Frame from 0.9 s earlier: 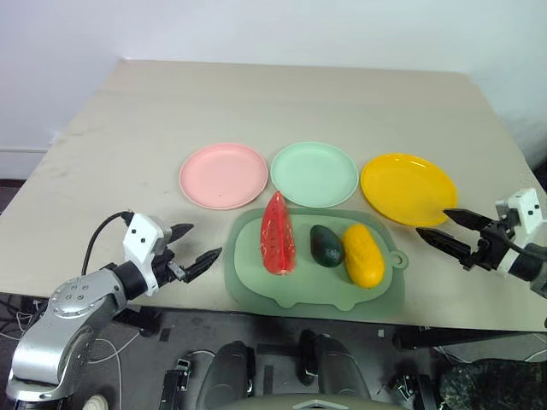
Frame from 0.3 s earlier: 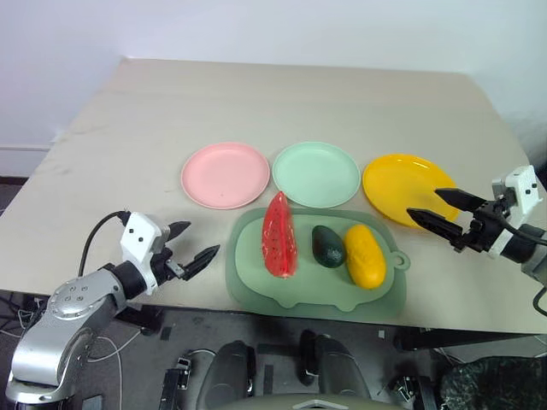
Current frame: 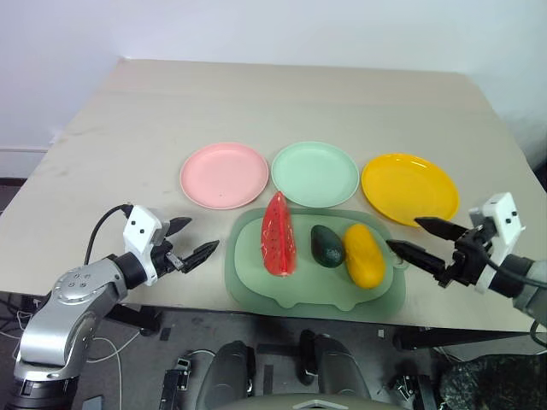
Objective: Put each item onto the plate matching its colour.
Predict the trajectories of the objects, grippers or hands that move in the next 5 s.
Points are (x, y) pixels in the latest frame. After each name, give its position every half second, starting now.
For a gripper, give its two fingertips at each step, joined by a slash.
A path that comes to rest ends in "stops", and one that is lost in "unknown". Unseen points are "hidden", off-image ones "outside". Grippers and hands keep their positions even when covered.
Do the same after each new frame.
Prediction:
yellow mango: (364, 255) (364, 255) (362, 251) (378, 226) (393, 201) (402, 185) (400, 184) stops
dark green avocado: (327, 246) (327, 246) (326, 246) (318, 245) (311, 244) (306, 243) (305, 243) (304, 244) (313, 207) (305, 179) (307, 172)
left gripper: (191, 220)/(220, 241) (203, 219)/(227, 243) (201, 217)/(227, 240) (197, 216)/(225, 239) (194, 215)/(222, 237) (192, 211)/(221, 233) (191, 211)/(220, 233) (190, 211)/(219, 233) (189, 213)/(219, 234) (214, 197)/(244, 224) (242, 188)/(272, 212)
right gripper: (414, 220)/(385, 242) (394, 236)/(362, 255) (373, 240)/(343, 263) (394, 204)/(365, 233) (415, 168)/(387, 202) (380, 173)/(369, 220) (317, 218)/(330, 260) (295, 228)/(309, 259) (306, 191)/(316, 220) (312, 160)/(319, 193) (318, 159)/(323, 198)

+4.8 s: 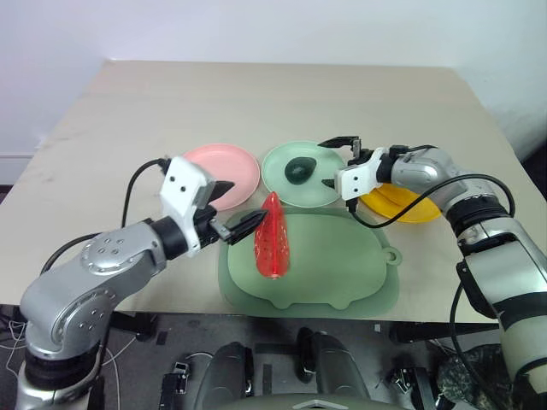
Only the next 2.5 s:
dark green avocado: (300, 169) (316, 177) (333, 185) stops
red watermelon slice: (272, 237) (273, 234) (275, 231) (260, 204) (237, 188) (218, 175)
left gripper: (235, 184)/(268, 210) (252, 196)/(277, 216) (269, 208)/(285, 222) (244, 187)/(263, 201) (199, 177)/(230, 192) (164, 169)/(203, 184)
right gripper: (317, 144)/(321, 181) (321, 182)/(324, 223) (324, 220)/(328, 265) (334, 219)/(333, 263) (348, 208)/(340, 248) (360, 198)/(346, 236)

